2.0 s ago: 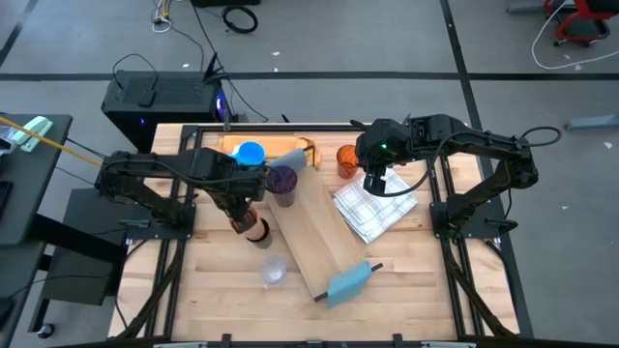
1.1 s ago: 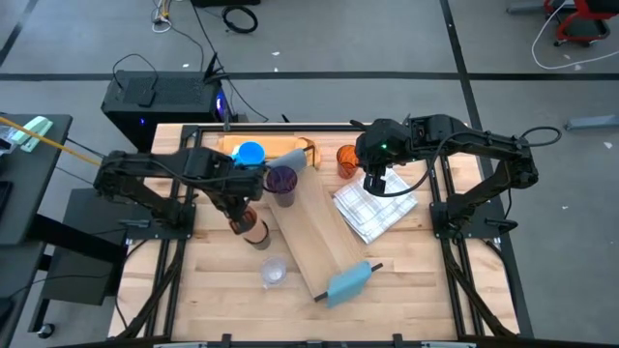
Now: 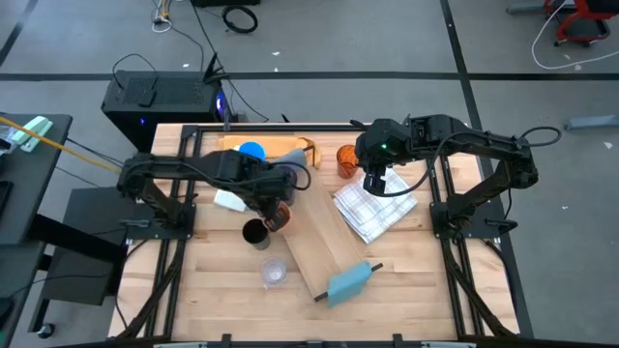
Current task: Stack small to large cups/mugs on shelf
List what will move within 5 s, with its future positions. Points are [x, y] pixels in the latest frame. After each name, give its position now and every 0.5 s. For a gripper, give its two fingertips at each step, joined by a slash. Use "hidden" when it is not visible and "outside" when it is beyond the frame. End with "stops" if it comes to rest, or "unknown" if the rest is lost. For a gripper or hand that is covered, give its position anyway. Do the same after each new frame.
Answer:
terracotta plastic cup: [281, 218] [286, 219] [290, 219] [291, 220] stops
robot's left gripper: [272, 208]/[272, 208] [275, 211]/[276, 211] [278, 214]/[278, 214] [281, 214]/[281, 214] [282, 215]/[283, 215] [282, 215]/[283, 215] [281, 214]/[281, 214] [284, 216]/[285, 216] [281, 213]/[287, 216] [282, 214]/[287, 216] [286, 205]/[290, 207]

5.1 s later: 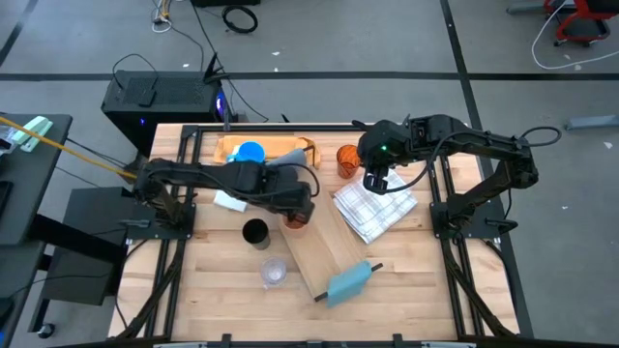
robot's left gripper: [289, 204]/[293, 206] [302, 224]/[304, 226] [295, 223]/[297, 224] [298, 211]/[300, 212] [298, 214]/[299, 215] [299, 213]/[299, 214] [296, 210]/[297, 211] [295, 209]/[296, 209] [293, 206]/[294, 207] [292, 204]/[293, 205] [295, 206]/[298, 208]

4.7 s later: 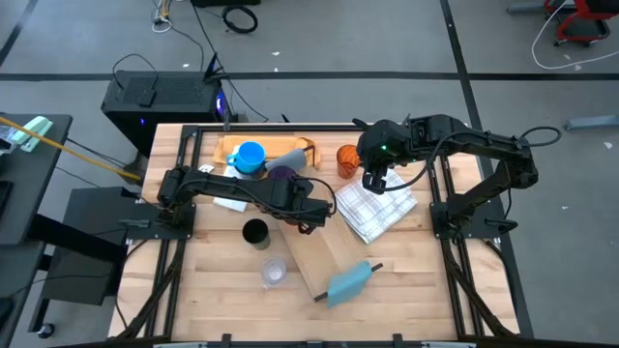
robot's left gripper: [293, 205]/[293, 205] [294, 210]/[298, 214] [314, 205]/[318, 209] [289, 234]/[294, 238] [292, 224]/[295, 226] [285, 160]/[287, 162] [260, 121]/[267, 123] [254, 120]/[263, 125] [218, 147]/[225, 154] [215, 151]/[223, 162] [222, 143]/[231, 156]

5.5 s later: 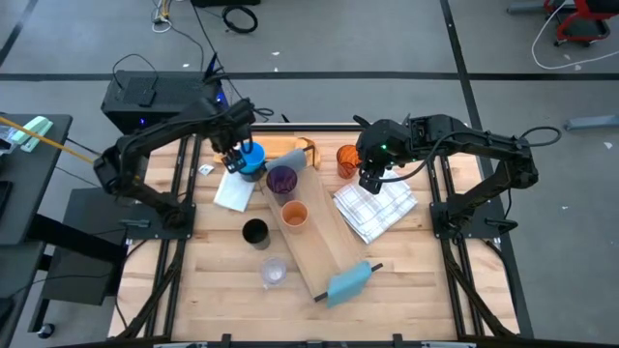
blue plastic mug: [249, 158] [249, 158] [249, 158] [248, 157] [248, 153] [251, 141] [249, 132] [255, 143] [276, 147] [296, 154] [315, 177]
robot's left gripper: [227, 147]/[234, 160] [229, 150]/[235, 162] [230, 153]/[234, 159] [231, 154]/[233, 158] [229, 156]/[231, 159] [236, 136]/[238, 140] [240, 121]/[242, 125] [248, 135]/[249, 138] [256, 141]/[258, 144] [285, 147]/[287, 150] [295, 178]/[297, 182]
robot's right gripper: [356, 167]/[359, 160] [356, 167]/[359, 160] [356, 166]/[359, 160] [356, 166]/[359, 160] [356, 166]/[359, 160] [356, 166]/[359, 159] [357, 164]/[360, 157] [358, 159]/[361, 152] [359, 154]/[362, 147] [359, 154]/[362, 147] [360, 149]/[364, 142]

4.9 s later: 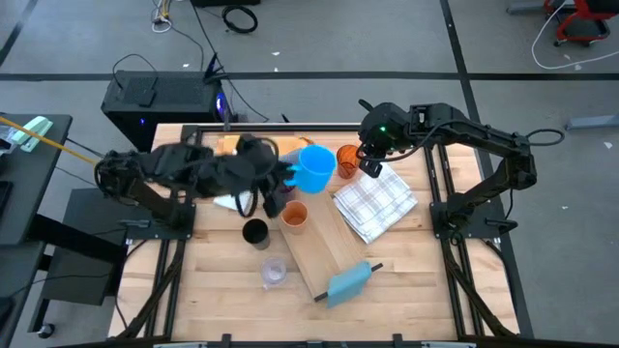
blue plastic mug: [312, 169] [325, 206] [328, 217] [320, 224] [312, 229] [313, 236] [313, 239] [309, 238] [309, 240] [310, 244] [309, 245]
robot's left gripper: [293, 169]/[295, 173] [306, 208]/[308, 212] [313, 225]/[316, 229] [304, 234]/[307, 236] [296, 241]/[299, 243] [298, 247]/[302, 249] [298, 250]/[301, 252] [294, 250]/[297, 252] [295, 253]/[298, 255] stops

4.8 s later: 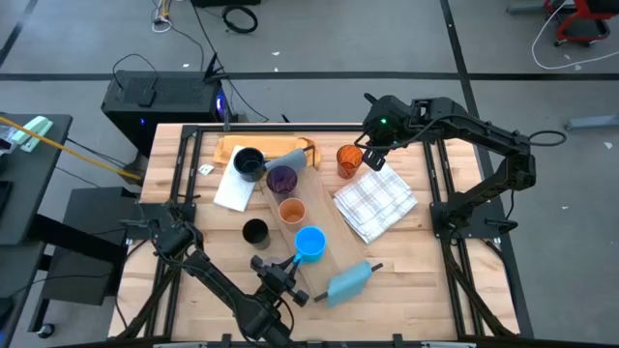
robot's left gripper: [295, 257]/[298, 259] [292, 256]/[299, 261] [298, 256]/[305, 262] [295, 262]/[301, 269] [274, 290]/[279, 294] [265, 300]/[269, 302] [263, 298]/[271, 302] [250, 297]/[261, 304] [255, 283]/[265, 289] stops

